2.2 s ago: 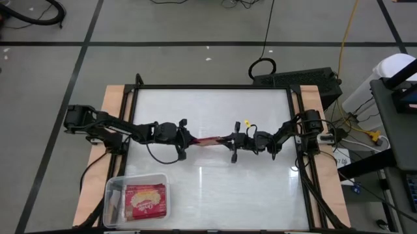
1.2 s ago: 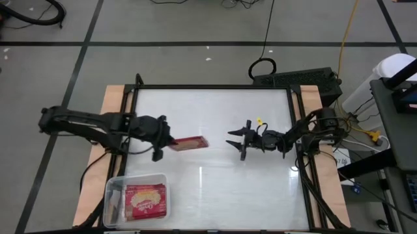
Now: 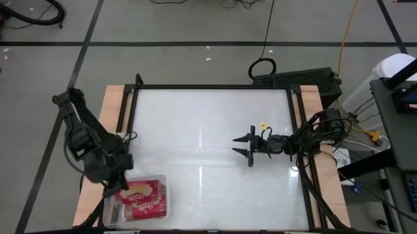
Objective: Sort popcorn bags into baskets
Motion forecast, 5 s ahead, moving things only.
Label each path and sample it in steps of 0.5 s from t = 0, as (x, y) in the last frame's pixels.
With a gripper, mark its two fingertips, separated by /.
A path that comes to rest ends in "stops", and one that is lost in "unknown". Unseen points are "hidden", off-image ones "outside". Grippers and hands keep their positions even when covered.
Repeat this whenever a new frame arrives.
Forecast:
red popcorn bag: (137, 192) (136, 199) (145, 201) stops
robot's left gripper: (128, 187)/(128, 188) (128, 196)/(128, 197) (130, 188)/(130, 194) (149, 141)/(149, 147) (166, 136)/(166, 137) (176, 140)/(176, 140) (173, 140)/(173, 140) (172, 139)/(172, 139) (172, 137)/(172, 137) stops
robot's right gripper: (231, 148)/(232, 141) (231, 147)/(232, 140) (231, 147)/(232, 140) (231, 142)/(233, 135) (237, 128)/(237, 127) (240, 128)/(240, 128) (245, 129)/(245, 129) (248, 126)/(248, 126) (251, 124)/(251, 124) (252, 129)/(252, 129) (256, 137)/(256, 137)

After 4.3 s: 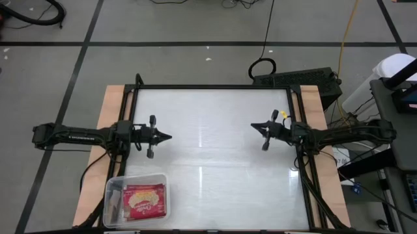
robot's left gripper: (172, 138)/(172, 138) (170, 136)/(170, 136) (170, 136)/(170, 136) (170, 136)/(170, 136) (170, 136)/(170, 136) (170, 136)/(170, 136) (170, 136)/(170, 136) (166, 132)/(166, 132) (165, 133)/(165, 133) stops
robot's right gripper: (251, 126)/(251, 126) (254, 134)/(254, 134) (258, 137)/(258, 137) stops

